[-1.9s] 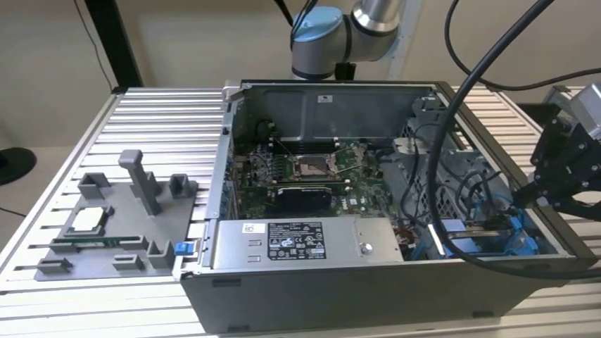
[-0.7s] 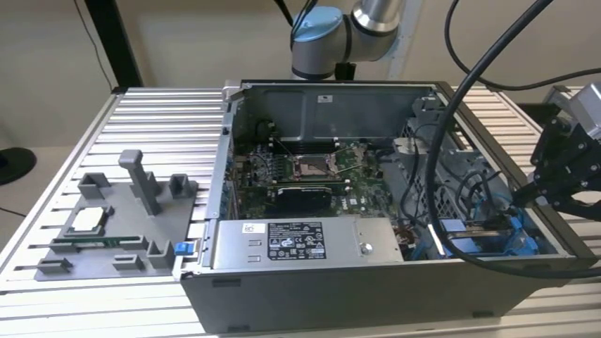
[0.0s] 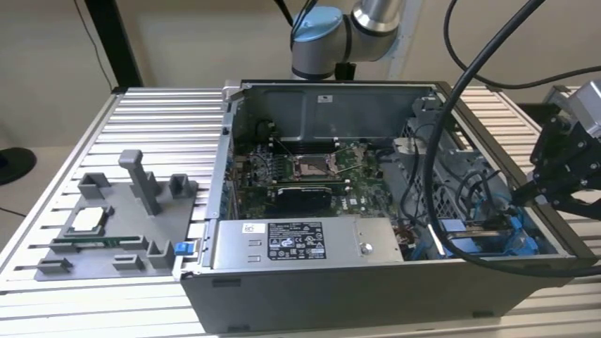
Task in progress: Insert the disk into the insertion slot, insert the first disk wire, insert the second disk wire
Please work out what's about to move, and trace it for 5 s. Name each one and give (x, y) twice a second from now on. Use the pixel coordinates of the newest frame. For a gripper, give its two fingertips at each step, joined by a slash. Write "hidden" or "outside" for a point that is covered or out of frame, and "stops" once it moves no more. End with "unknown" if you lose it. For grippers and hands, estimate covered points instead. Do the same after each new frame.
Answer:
black disk cable with connector: (485, 187) (484, 185) (483, 184) (482, 182) (481, 181) (479, 180) (478, 180) stops
gripper: (520, 198)/(520, 198) (519, 196)/(519, 196) (519, 193)/(519, 193) (518, 191)/(518, 191) (516, 189)/(516, 189) (515, 187)/(515, 187) (513, 186)/(513, 186) (510, 186)/(510, 186) (508, 185)/(508, 185) stops

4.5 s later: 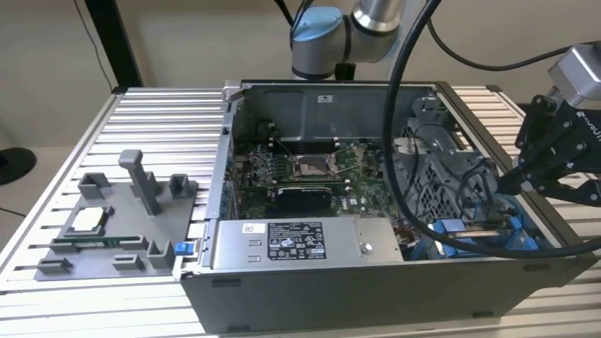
black disk cable with connector: (475, 179) (474, 181) (473, 182) (471, 184) (468, 186) (467, 188) stops
gripper: (507, 186)/(507, 186) (505, 188)/(505, 188) (504, 191)/(504, 191) (499, 196)/(499, 196) (491, 198)/(491, 198) (489, 200)/(489, 200) (487, 203)/(487, 203) stops

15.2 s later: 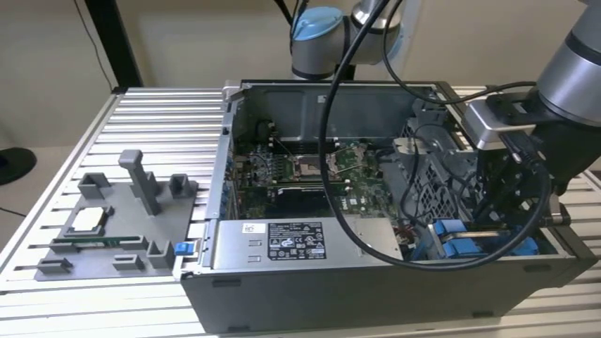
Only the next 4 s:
gripper: (483, 219)/(483, 219) (483, 219)/(483, 219) (472, 187)/(505, 244) (473, 186)/(506, 243) (475, 183)/(509, 240) (478, 178)/(513, 235) (481, 173)/(517, 230) (483, 169)/(520, 227) (484, 169)/(521, 227)

